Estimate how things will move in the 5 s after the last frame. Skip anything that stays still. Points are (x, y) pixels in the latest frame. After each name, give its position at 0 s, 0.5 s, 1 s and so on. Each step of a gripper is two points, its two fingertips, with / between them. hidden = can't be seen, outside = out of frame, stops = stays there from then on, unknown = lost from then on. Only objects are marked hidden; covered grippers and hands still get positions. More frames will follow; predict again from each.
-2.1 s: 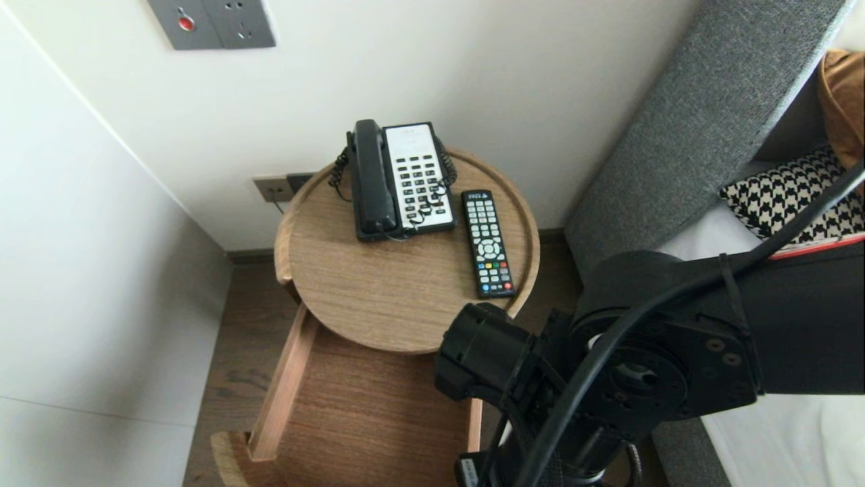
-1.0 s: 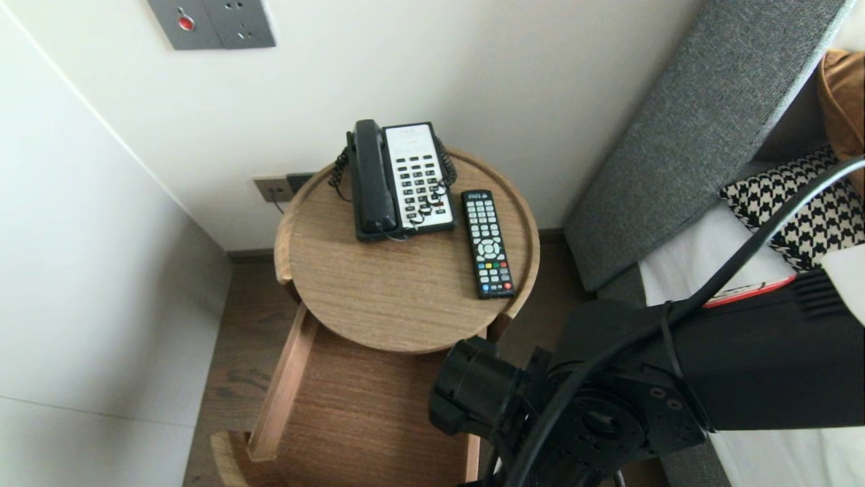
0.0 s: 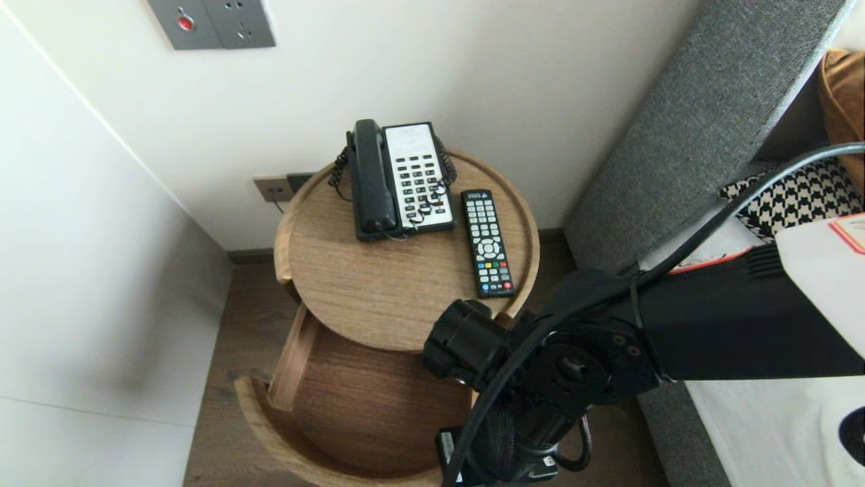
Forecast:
curved wooden nightstand drawer: (377, 381) (384, 357) (391, 334) (396, 316) (399, 308) (401, 302) stops
robot's right gripper: outside (460, 455)/(462, 455) (461, 425)/(464, 425) (464, 399)/(466, 399) (467, 373)/(469, 373) (467, 366)/(470, 366) (490, 350)/(492, 350) (573, 313)/(576, 313) (769, 325)/(772, 326) outside outside

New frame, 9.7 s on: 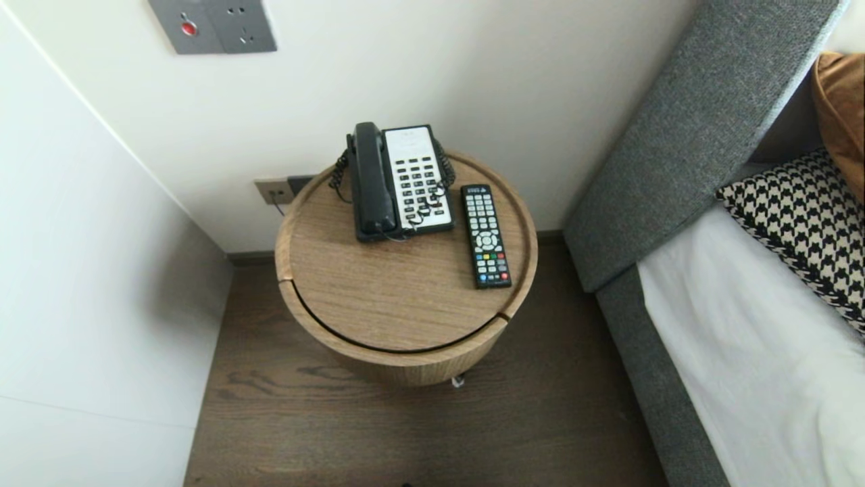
curved wooden nightstand drawer: (401, 300) (404, 309) (406, 323) (407, 336) (408, 348) (409, 351) (409, 355) stops
black remote control: (487, 235) (479, 249) (474, 264) (470, 280) (466, 296) (465, 301) (464, 305) stops

